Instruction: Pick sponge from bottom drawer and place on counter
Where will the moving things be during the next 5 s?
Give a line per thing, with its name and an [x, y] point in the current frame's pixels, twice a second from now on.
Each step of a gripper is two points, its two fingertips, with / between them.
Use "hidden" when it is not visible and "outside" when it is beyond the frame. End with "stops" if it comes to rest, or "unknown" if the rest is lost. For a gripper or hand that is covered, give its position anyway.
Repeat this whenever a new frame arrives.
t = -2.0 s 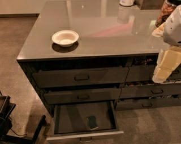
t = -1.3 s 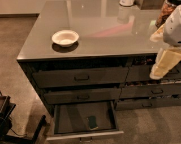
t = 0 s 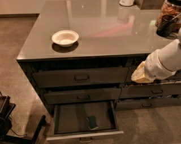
robot gripper: [132, 77]/[132, 80] [130, 79]/[131, 82] [126, 86]/[126, 88] [120, 91]/[121, 93] [115, 95]/[115, 97] [110, 99]/[110, 101] [107, 103]/[107, 105] [104, 106]/[104, 108] [103, 109]/[103, 111] [103, 112]/[104, 114] [103, 115]/[104, 117]

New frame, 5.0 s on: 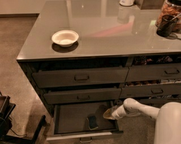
robot gripper: [103, 115]/[104, 117] [103, 115]/[103, 117] [100, 116]/[101, 118] [99, 115]/[100, 121] [97, 111]/[99, 126] [98, 109]/[100, 127] [98, 110]/[100, 128] [97, 110]/[98, 129] [95, 110]/[97, 129] [93, 110]/[96, 129] [92, 111]/[95, 129]

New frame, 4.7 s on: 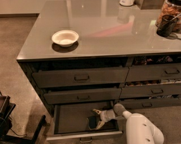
green and yellow sponge: [92, 123] [92, 123] [92, 123] [91, 123] [93, 122] [96, 119] [98, 117] [100, 114] [103, 111] [105, 108] [105, 107]
robot gripper: [93, 110]/[96, 129] [92, 111]/[95, 129] [91, 113]/[94, 129] [91, 115]/[94, 129] [92, 114]/[95, 127] [96, 112]/[99, 125] [98, 109]/[101, 123] [99, 106]/[102, 120] [102, 103]/[105, 118] [105, 100]/[107, 115] [106, 98]/[108, 114]

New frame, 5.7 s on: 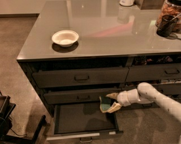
green and yellow sponge: [106, 104] [106, 97] [105, 82] [105, 79] [107, 71] [108, 61] [107, 56] [106, 48] [106, 41] [107, 40] [107, 40]
robot gripper: [106, 96]/[108, 112] [107, 87]/[109, 104] [106, 72]/[109, 90] [106, 69]/[109, 88] [107, 61]/[110, 80] [110, 50]/[111, 70] [109, 45]/[109, 65] [109, 39]/[107, 57] [111, 33]/[105, 50] [111, 33]/[105, 48] [111, 33]/[105, 48]

